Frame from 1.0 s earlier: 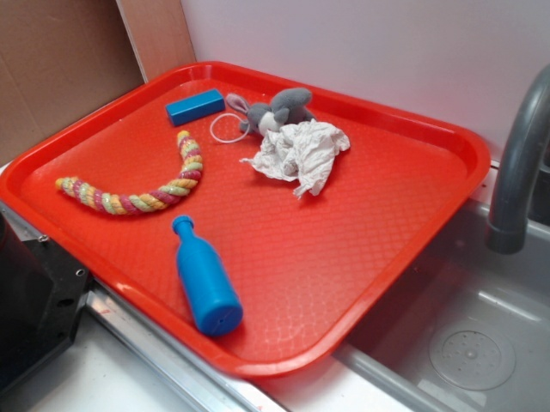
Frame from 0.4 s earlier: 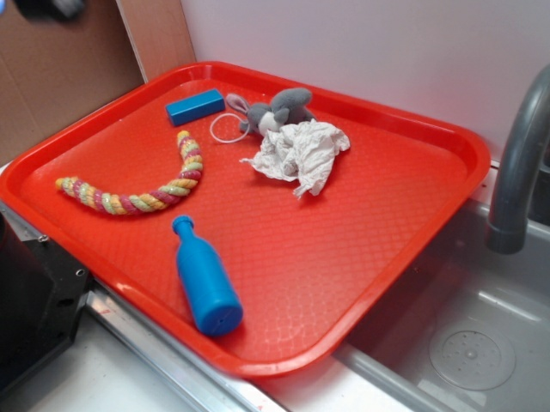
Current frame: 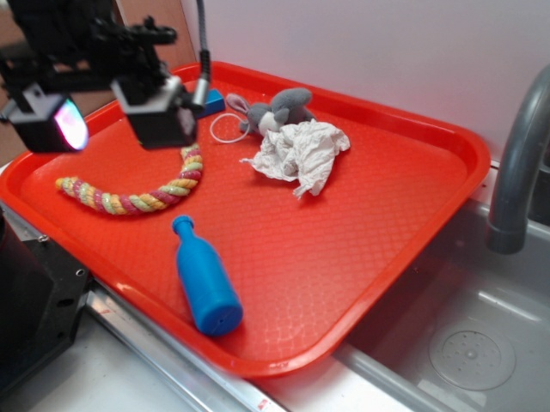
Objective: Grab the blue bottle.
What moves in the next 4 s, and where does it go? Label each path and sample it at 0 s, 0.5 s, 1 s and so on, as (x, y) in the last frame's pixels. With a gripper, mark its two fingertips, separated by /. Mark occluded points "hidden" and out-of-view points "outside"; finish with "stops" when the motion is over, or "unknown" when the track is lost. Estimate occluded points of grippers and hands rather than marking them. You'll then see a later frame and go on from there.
blue plastic bottle: (206, 282) (206, 282) (206, 282) (224, 284) (277, 286) (219, 322) (143, 259) (97, 107) (69, 15)
robot's right gripper: (85, 156)/(170, 150) (100, 178)/(186, 166) (151, 239)/(228, 237) (194, 285)/(270, 288) (256, 277)/(332, 280) (243, 296)/(303, 306) (163, 260)/(219, 266) (93, 112)/(146, 110) (117, 21)/(166, 20)

